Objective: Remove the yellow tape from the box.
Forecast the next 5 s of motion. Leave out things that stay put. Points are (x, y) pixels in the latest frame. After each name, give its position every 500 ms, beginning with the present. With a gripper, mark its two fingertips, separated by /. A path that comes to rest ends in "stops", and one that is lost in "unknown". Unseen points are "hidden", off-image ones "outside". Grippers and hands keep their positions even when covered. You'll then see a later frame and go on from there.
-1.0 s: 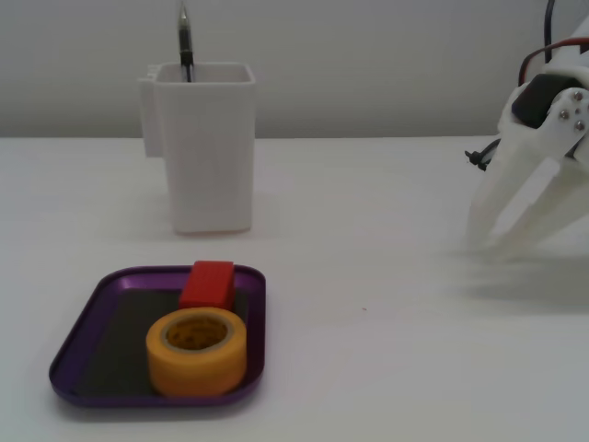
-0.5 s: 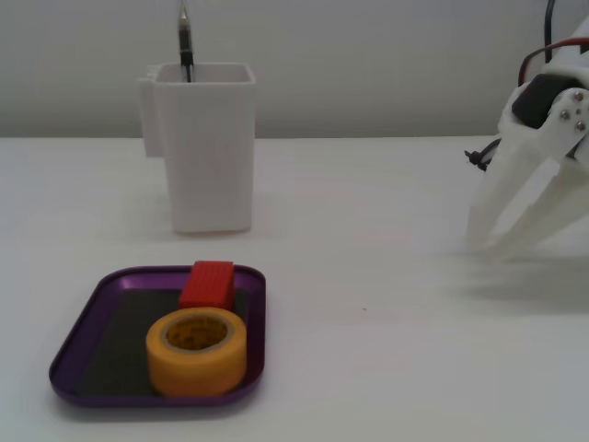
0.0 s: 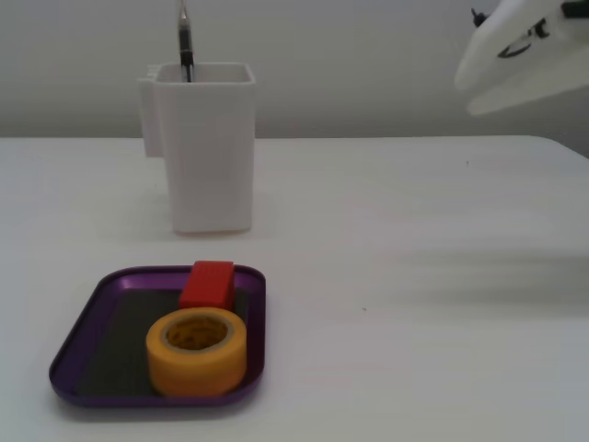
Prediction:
yellow tape roll: (196, 352) (196, 352) (196, 352) (192, 352) (186, 353) (187, 352) (206, 349) (207, 336) (201, 173) (277, 145) (370, 240)
white robot gripper: (459, 88)/(470, 112) (366, 172)/(401, 182) (272, 255)/(332, 251) (221, 309)/(291, 299) (199, 344)/(268, 332) (208, 343)/(261, 336) (228, 336)/(262, 332) (230, 323)/(259, 323) (228, 161)/(261, 176) (302, 134)/(329, 149) (389, 230)/(414, 238)

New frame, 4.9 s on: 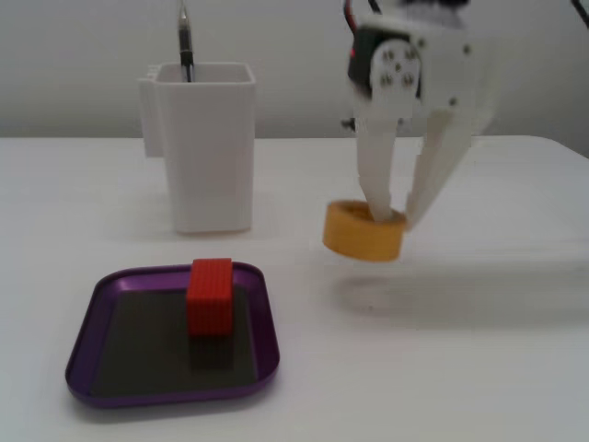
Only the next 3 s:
yellow tape roll: (364, 230) (394, 277) (387, 305) stops
white robot gripper: (383, 221)/(408, 229) (414, 268)/(438, 272) (387, 271)/(434, 272) (380, 92)/(426, 116) (462, 169)/(501, 195) (473, 228)/(509, 245) (488, 257)/(511, 267)

